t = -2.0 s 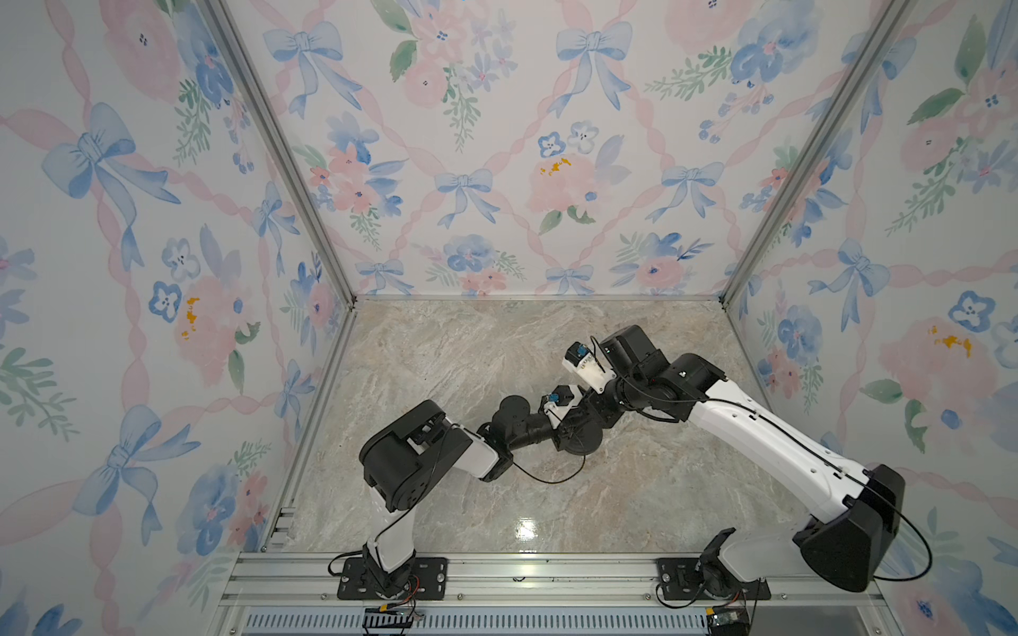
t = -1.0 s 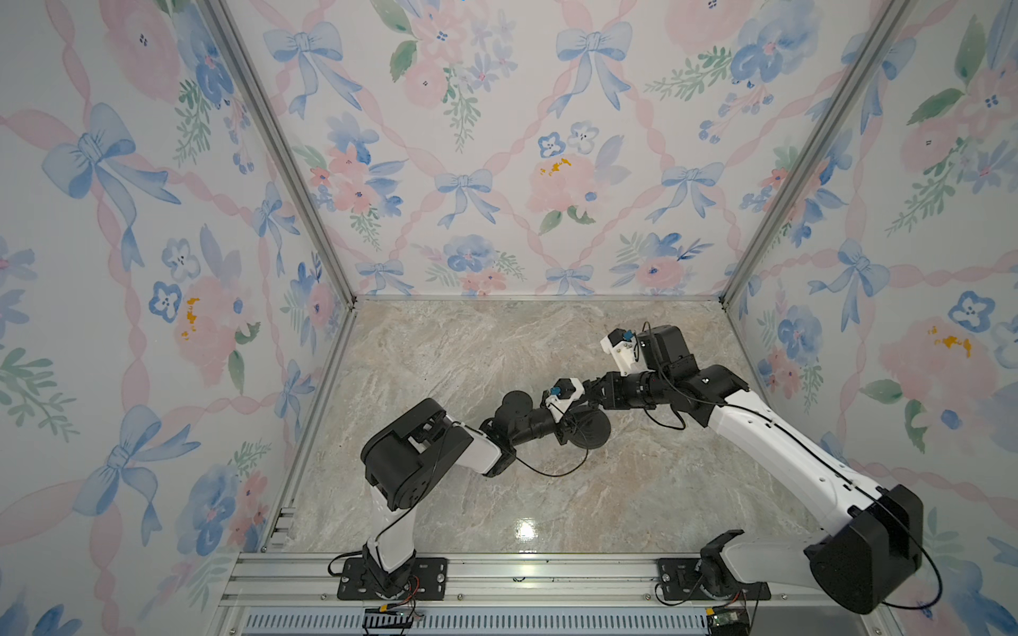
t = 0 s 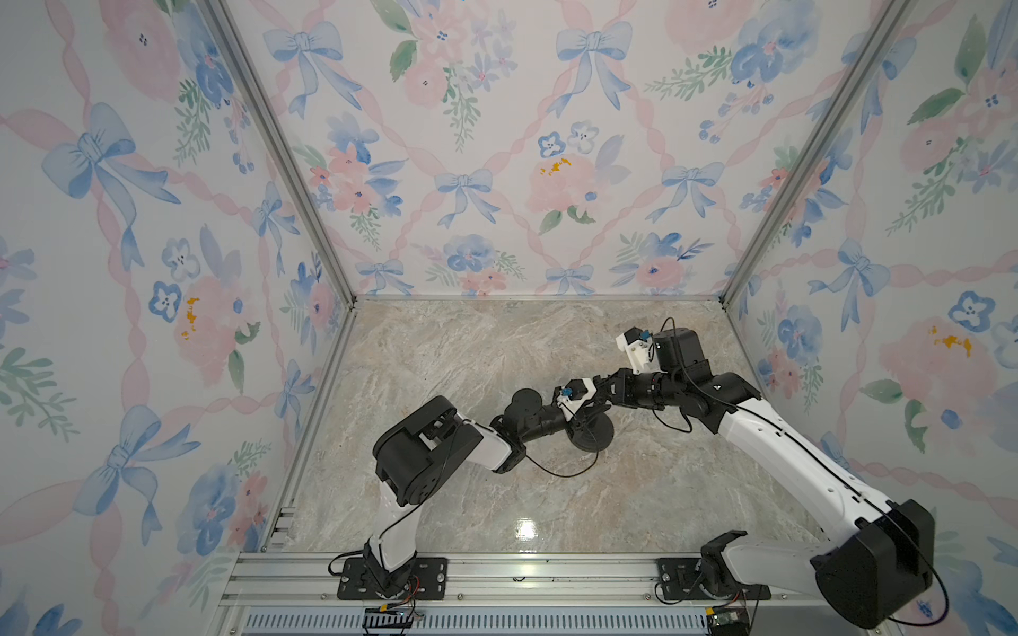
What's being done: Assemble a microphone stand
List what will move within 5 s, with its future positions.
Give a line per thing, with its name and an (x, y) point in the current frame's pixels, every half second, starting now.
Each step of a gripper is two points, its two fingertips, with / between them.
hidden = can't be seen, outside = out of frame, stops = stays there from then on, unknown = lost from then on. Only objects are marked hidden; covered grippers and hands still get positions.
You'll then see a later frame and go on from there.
robot's right gripper: (596, 390)/(597, 391) (606, 389)/(615, 391) (632, 402)/(634, 366) (624, 405)/(606, 379) (623, 399)/(606, 379) (617, 393)/(608, 385) (608, 402)/(606, 400) (606, 401)/(602, 377) (617, 375)/(635, 377) (603, 374)/(616, 381) (618, 383)/(619, 384)

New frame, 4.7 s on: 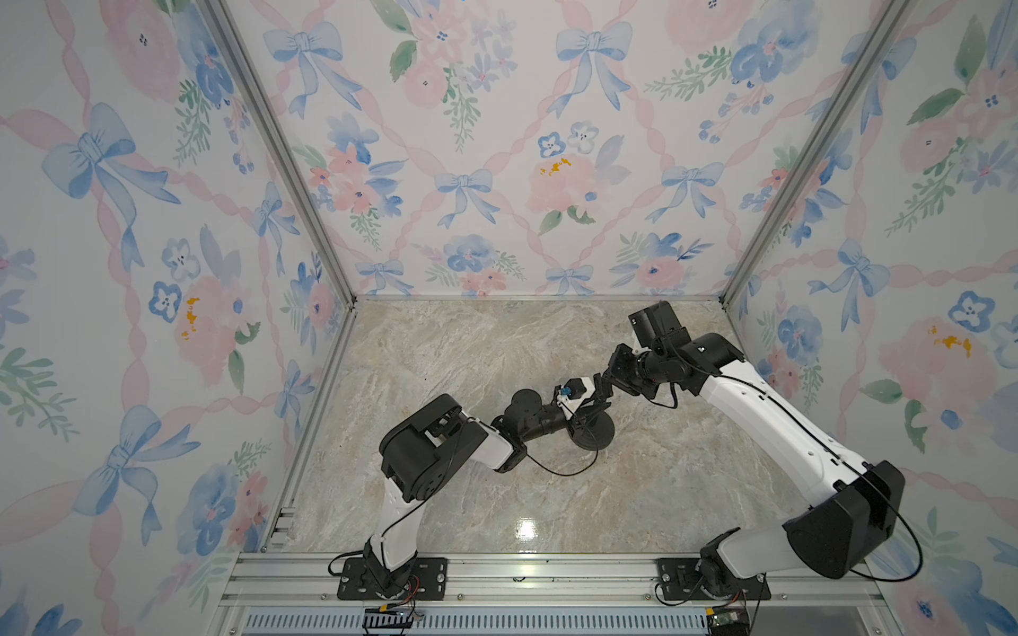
round black stand base: (592, 429) hidden hidden (558, 415) stops
black pole with microphone clip: (598, 399) (599, 400) (598, 395) (573, 378) (573, 378) (573, 378) (573, 378) (572, 377) (568, 375) stops
robot's left gripper: (605, 397)/(609, 405) (602, 396)/(611, 412) (606, 398)/(610, 406) (586, 374)/(592, 382) (587, 375)/(592, 384) (588, 378)/(592, 387) (586, 375)/(589, 384) (585, 373)/(589, 382) (542, 366)/(567, 397) (532, 361)/(558, 389) (528, 366)/(554, 393)
robot's right gripper: (604, 375)/(611, 379) (620, 391)/(621, 392) (610, 371)/(618, 378) (608, 363)/(642, 365) (591, 368)/(611, 331) (575, 383)/(582, 348) (576, 383)/(582, 353) (573, 376)/(577, 358) (567, 367)/(576, 350) (561, 373)/(572, 358) (559, 375)/(570, 361)

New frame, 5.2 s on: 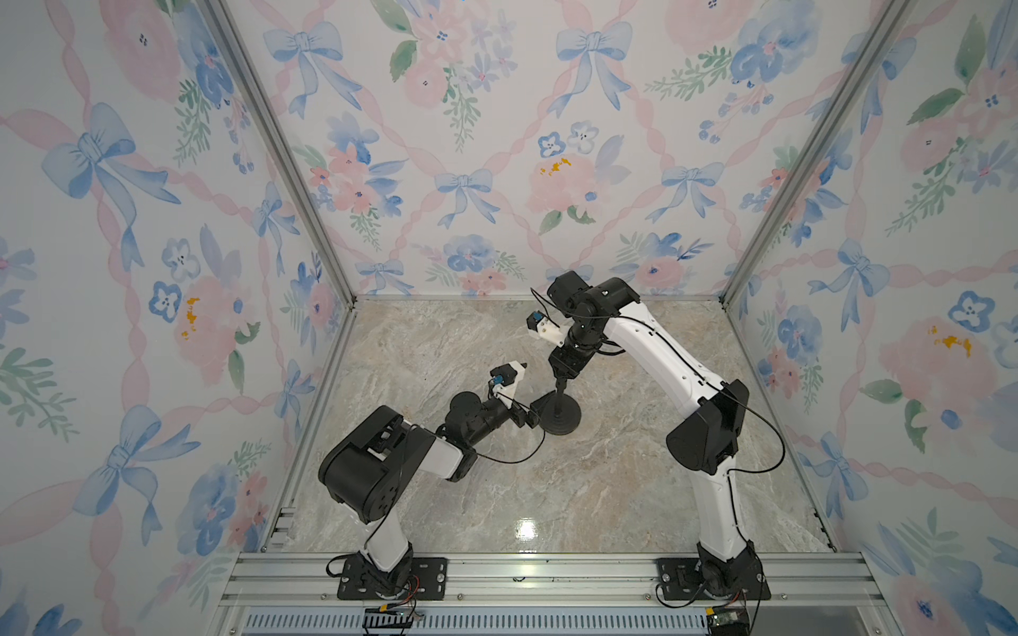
robot's left gripper: (528, 366)/(554, 392) (528, 367)/(554, 393) (538, 369)/(559, 391) (563, 373)/(580, 392) (570, 373)/(575, 380) (571, 374)/(577, 380) (573, 375)/(578, 382) (573, 376)/(579, 383) (575, 379)/(580, 386) (570, 378)/(576, 385) (564, 376)/(575, 389)
robot's right gripper: (559, 375)/(570, 361) (561, 372)/(573, 358) (561, 379)/(573, 364) (560, 377)/(572, 363) (561, 376)/(574, 363) (563, 355)/(582, 338) (590, 390)/(582, 356) (577, 380)/(566, 357) (576, 381)/(571, 368) (567, 380)/(566, 367) (560, 382)/(565, 371)

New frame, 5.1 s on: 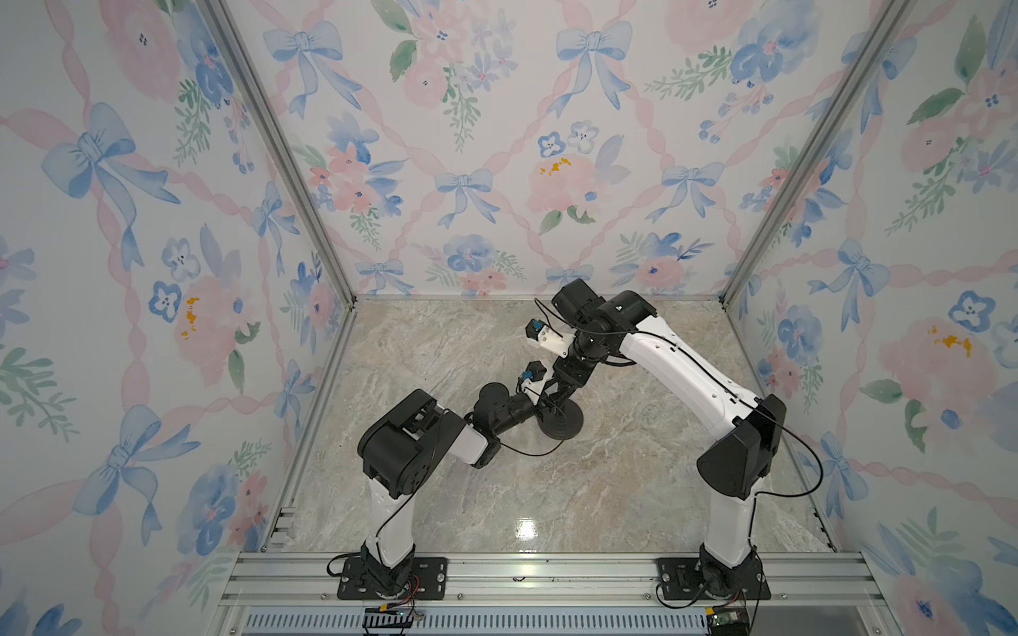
robot's right gripper: (559, 381)/(565, 371) (556, 375)/(566, 369) (556, 370)/(568, 369) (560, 376)/(581, 375) (579, 394)/(574, 361) (575, 393)/(567, 369) (570, 394)/(567, 379) (566, 396)/(569, 381) (557, 381)/(568, 371) (558, 383)/(570, 374) (571, 387)/(581, 362)

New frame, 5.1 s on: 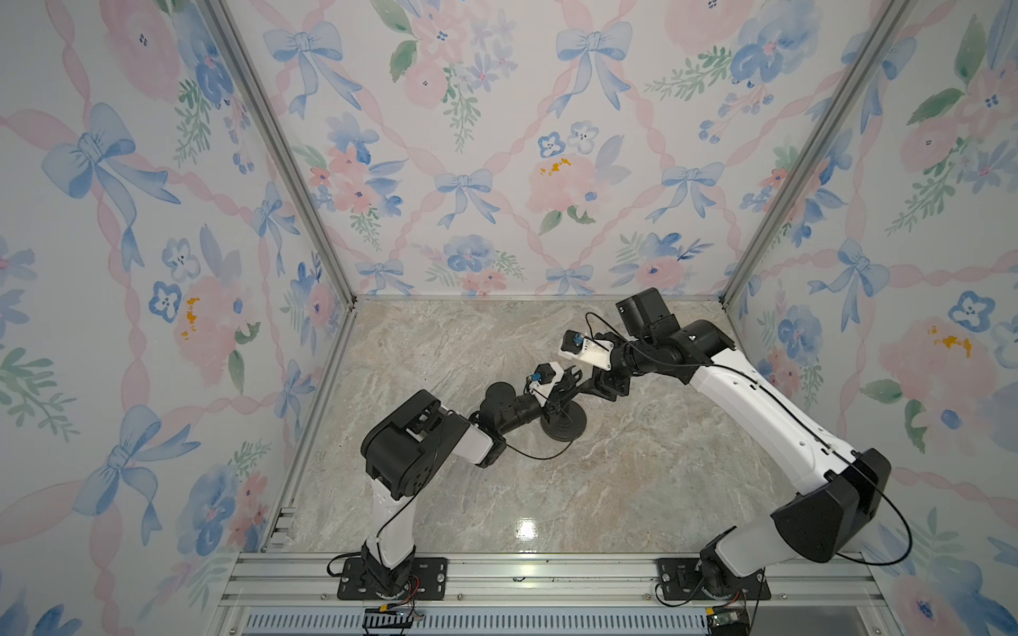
robot's right gripper: (579, 389)/(584, 358) (575, 393)/(564, 365) (574, 391)/(569, 377) (575, 391)/(575, 377) (574, 387)/(578, 374) (574, 396)/(584, 375) (570, 372)/(577, 344) (571, 380)/(575, 369) (577, 381)/(584, 374) (578, 374)/(588, 370) (577, 376)/(594, 374)

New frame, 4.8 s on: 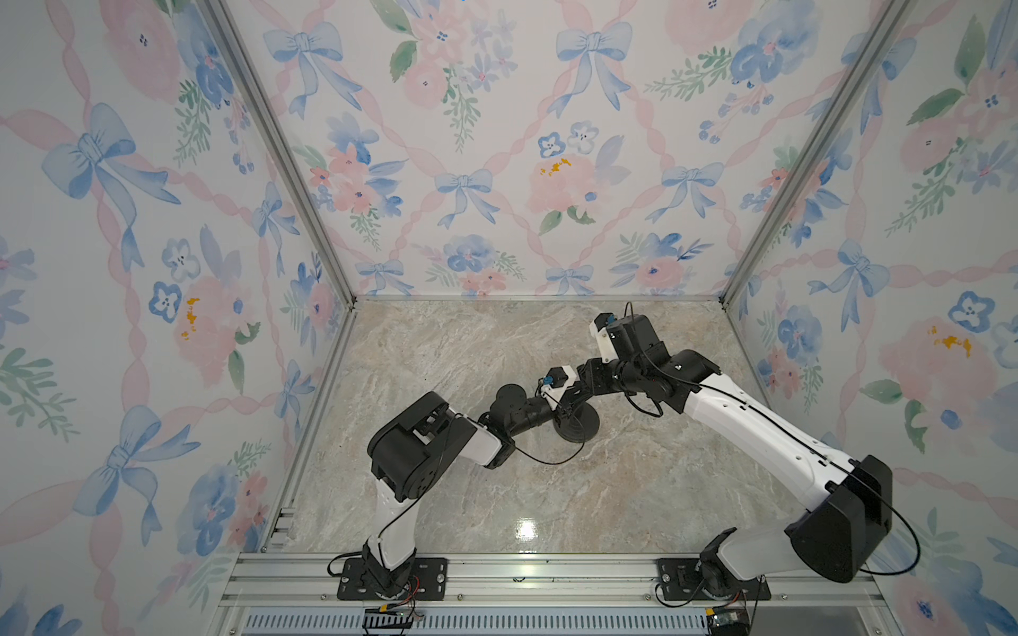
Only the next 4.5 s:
robot's right gripper: (580, 375)/(591, 373) (589, 369)/(609, 359) (590, 394)/(580, 360) (585, 389)/(580, 370) (578, 388)/(584, 370) (581, 383)/(596, 372) (580, 381)/(597, 374) (579, 386)/(602, 375) (598, 401)/(591, 359) (593, 394)/(587, 374)

